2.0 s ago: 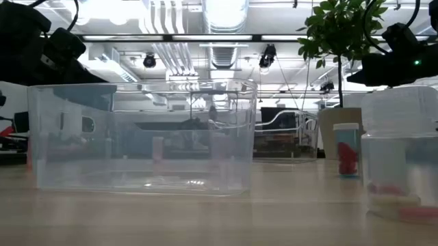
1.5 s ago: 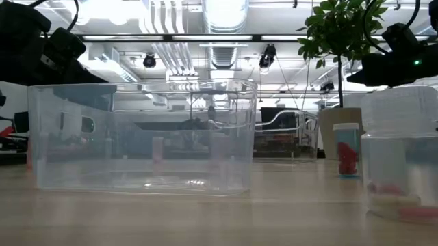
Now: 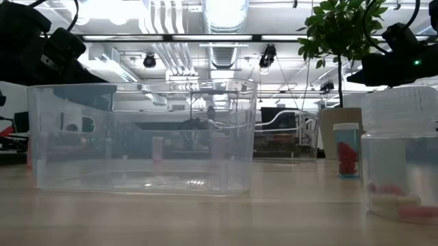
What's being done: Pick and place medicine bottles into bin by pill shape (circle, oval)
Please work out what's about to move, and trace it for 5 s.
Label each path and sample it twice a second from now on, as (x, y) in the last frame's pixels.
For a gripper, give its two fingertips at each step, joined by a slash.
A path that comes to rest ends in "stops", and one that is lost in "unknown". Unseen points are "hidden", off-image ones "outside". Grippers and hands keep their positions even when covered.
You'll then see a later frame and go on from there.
robot's left gripper: (112, 96)/(112, 96) (112, 96)/(112, 96) (113, 93)/(113, 93) (116, 83)/(116, 83) outside outside outside outside (114, 1)/(114, 1) stops
robot's right gripper: (350, 83)/(353, 83) (350, 83)/(353, 83) (350, 85)/(353, 81) (349, 80)/(352, 85) (344, 77)/(347, 83) (339, 43)/(338, 50) (334, 20)/(333, 27) (315, 28)/(316, 34) (322, 53)/(325, 60) (358, 46)/(351, 53) (355, 75)/(348, 78)

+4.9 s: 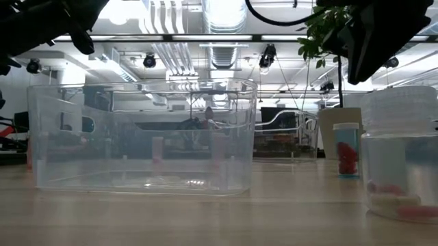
blue vial with red pills: (348, 150) (348, 150) (348, 150) (308, 117) (268, 83) (236, 71) (222, 84) hidden hidden hidden hidden
robot's right gripper: (354, 73)/(349, 76) (349, 102)/(330, 104) (348, 131)/(326, 128) (343, 137)/(331, 134) (307, 91)/(301, 93) (221, 60)/(225, 62) (224, 96)/(228, 97) (231, 125)/(235, 124) (226, 134)/(230, 134) (224, 134)/(230, 134) (226, 127)/(233, 127)

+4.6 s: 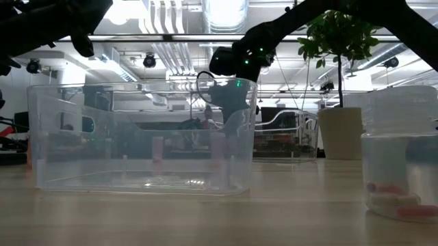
robot's left gripper: (118, 8)/(118, 8) (117, 7)/(117, 7) (118, 8)/(118, 8) (126, 4)/(126, 4) (157, 7)/(157, 7) (183, 40)/(183, 40) (97, 81)/(97, 81) (48, 103)/(48, 103) (30, 119)/(37, 120) (30, 134)/(42, 136) (30, 137)/(36, 139)
robot's right gripper: (224, 134)/(230, 134) (227, 122)/(233, 122) (240, 76)/(244, 79) (284, 30)/(282, 36) (309, 18)/(306, 23) (330, 17)/(325, 22) (333, 20)/(329, 25) stops

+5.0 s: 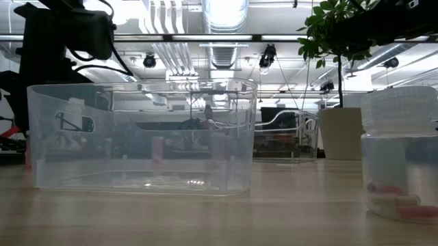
pink pill vial: (33, 152) (74, 123) (124, 73) (147, 55) (141, 82) (131, 119) (124, 143) (124, 146) stops
robot's left gripper: (30, 137)/(36, 139) (65, 112)/(71, 111) (120, 64)/(125, 60) (152, 40)/(151, 32) (149, 87)/(145, 86) (131, 115)/(126, 117) (126, 125)/(120, 127) (125, 125)/(116, 127) (128, 103)/(120, 103) (175, 26)/(173, 21) outside
robot's right gripper: (333, 21)/(328, 26) (333, 21)/(328, 26) (333, 22)/(328, 26) (333, 22)/(329, 26) (333, 22)/(329, 26) (333, 23)/(329, 27) (333, 24)/(329, 28) (333, 24)/(329, 28) (333, 24)/(329, 28) (333, 24)/(329, 29) (329, 33)/(326, 40)

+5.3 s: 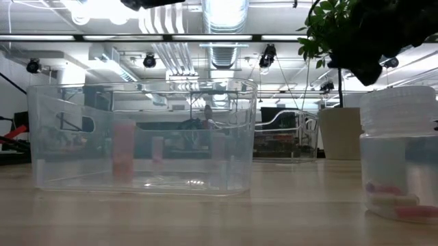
amber pill vial: hidden hidden hidden hidden hidden hidden hidden hidden (268, 64) (214, 64) (196, 122)
robot's left gripper: outside (179, 2)/outside (179, 4)/(181, 2) (180, 5)/(181, 3) (180, 5)/(181, 3) (180, 5)/(181, 3) (170, 3)/(170, 1) (154, 2)/outside stops
robot's right gripper: (329, 51)/(328, 59) (371, 88)/(376, 92) (396, 105)/(406, 106) (383, 119)/(401, 118) (388, 143)/(406, 141) (389, 147)/(402, 145) (382, 139)/(389, 138) (330, 87)/(336, 90) (261, 56)/(265, 61) (208, 49)/(210, 57) (186, 108)/(187, 111)

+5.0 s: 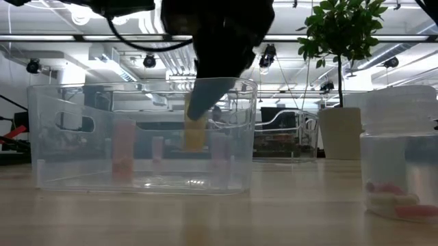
amber pill vial: (196, 122) (196, 142) (196, 146) stops
robot's left gripper: (154, 3)/outside (154, 3)/outside (154, 3)/outside (154, 3)/outside (154, 3)/outside (155, 3)/outside (165, 26)/(166, 16) (130, 51)/(139, 34) outside outside outside
robot's right gripper: (186, 108)/(187, 111) (186, 136)/(186, 136) (185, 136)/(186, 136) (193, 61)/(194, 72) (241, 35)/(240, 46) (265, 24)/(262, 36) (291, 12)/(284, 25) (304, 3)/(295, 15) (307, 13)/(298, 23) (306, 7)/(297, 18) (306, 8)/(297, 18)

